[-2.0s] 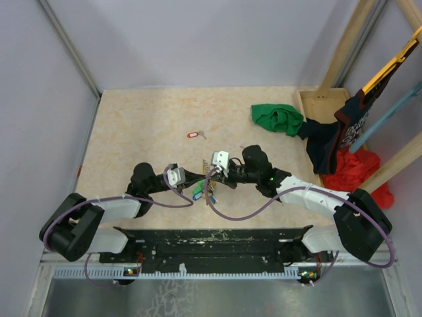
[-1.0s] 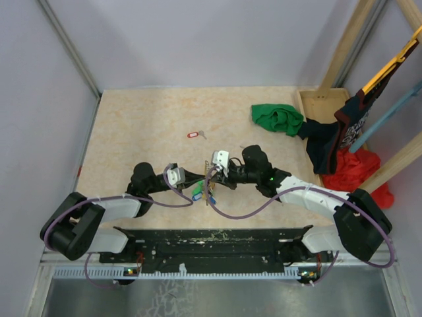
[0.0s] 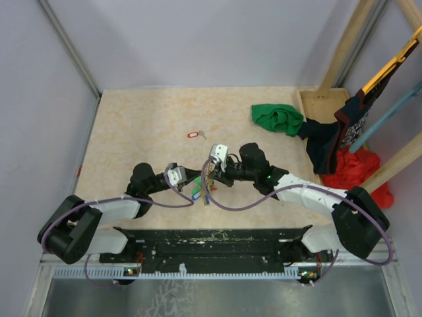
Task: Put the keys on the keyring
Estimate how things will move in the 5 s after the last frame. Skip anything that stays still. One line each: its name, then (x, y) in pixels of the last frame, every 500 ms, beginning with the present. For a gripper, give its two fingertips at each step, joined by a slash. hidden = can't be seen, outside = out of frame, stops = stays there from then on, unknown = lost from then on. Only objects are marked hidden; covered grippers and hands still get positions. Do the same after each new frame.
key with yellow tag: (210, 175) (210, 174) (210, 174) (210, 172) (212, 169) (212, 171) (212, 176) (212, 176) (212, 176) (230, 191) (239, 192)
robot's left gripper: (205, 173)/(205, 173) (206, 173)/(206, 173) (207, 172)/(207, 172) (206, 169)/(206, 169) (206, 173)/(206, 173) (205, 171)/(205, 171) (205, 172)/(205, 172) (206, 173)/(206, 173) (206, 173)/(206, 173) (201, 167)/(201, 167) (200, 165)/(200, 165)
robot's right gripper: (208, 176)/(208, 175) (208, 177)/(208, 176) (208, 177)/(208, 176) (208, 172)/(208, 172) (211, 164)/(211, 164) (212, 171)/(213, 171) (211, 176)/(212, 176) (211, 175)/(211, 175) (212, 175)/(212, 175) (230, 188)/(230, 188) (239, 183)/(239, 183)

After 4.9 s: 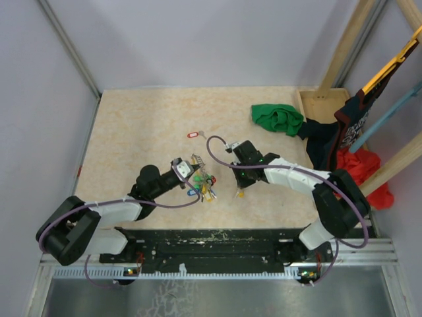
large keyring with tagged keys: (202, 178) (202, 178) (204, 179) (203, 180) (204, 182) (204, 186) stops
robot's left gripper: (200, 165)/(200, 165) (200, 165)/(200, 165) (202, 169)/(202, 169) (204, 174)/(204, 174) stops
robot's right gripper: (239, 185)/(239, 185) (233, 176)/(237, 174) (217, 168)/(219, 164) (212, 176)/(213, 171) (209, 175)/(209, 172) (208, 173)/(208, 173) (214, 162)/(215, 161) (215, 176)/(218, 170) (211, 176)/(212, 168) (208, 178)/(209, 173) (208, 172)/(209, 172)

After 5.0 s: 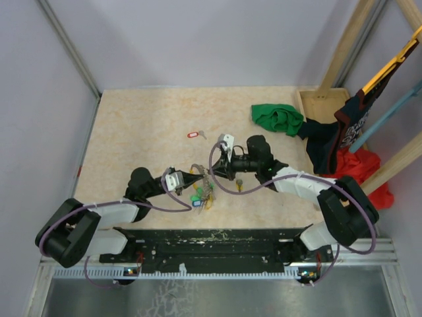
robot's left gripper: (204, 177)/(204, 177) (202, 175)/(202, 175) (201, 172)/(201, 172) (201, 171)/(201, 171) (202, 171)/(202, 171) (203, 173)/(203, 173) (204, 175)/(204, 175) (204, 176)/(204, 176) (200, 168)/(201, 171) (198, 162)/(202, 171) (204, 164)/(207, 175)
robot's right gripper: (208, 171)/(208, 171) (212, 164)/(214, 163) (217, 169)/(219, 166) (207, 174)/(208, 171) (205, 180)/(206, 178) (204, 176)/(205, 172) (205, 178)/(205, 176) (205, 178)/(205, 178) (206, 177)/(206, 177) stops

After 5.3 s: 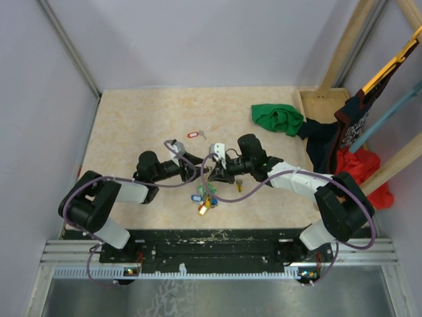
large keyring with tagged keys: (206, 191) (207, 188) (207, 185) (207, 184) (207, 185) (207, 185) (207, 186) (207, 186) (207, 186) (206, 184) (205, 181)
robot's left gripper: (204, 160)/(208, 168) (190, 151)/(198, 158) (198, 161)/(201, 170) (204, 170)/(205, 177) (205, 170)/(206, 176) (206, 173)/(206, 177) (207, 175)/(207, 177) (206, 175)/(206, 175) (206, 178)/(206, 178) (205, 173)/(205, 173) (205, 171)/(205, 171)
robot's right gripper: (208, 179)/(208, 179) (208, 177)/(209, 176) (208, 173)/(208, 173) (208, 173)/(208, 173) (208, 175)/(208, 174) (208, 175)/(208, 175) (207, 175)/(207, 174) (207, 177)/(207, 173) (211, 170)/(213, 164) (214, 178)/(218, 172) (209, 172)/(213, 167)

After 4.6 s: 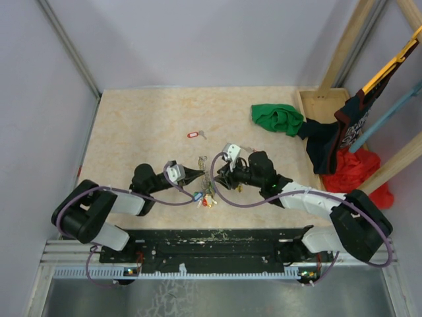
robot's right gripper: (213, 177)/(217, 172) (207, 171)/(211, 166) (206, 167)/(208, 164) (206, 166)/(208, 164) (206, 165)/(206, 164) (206, 167)/(206, 167) stops

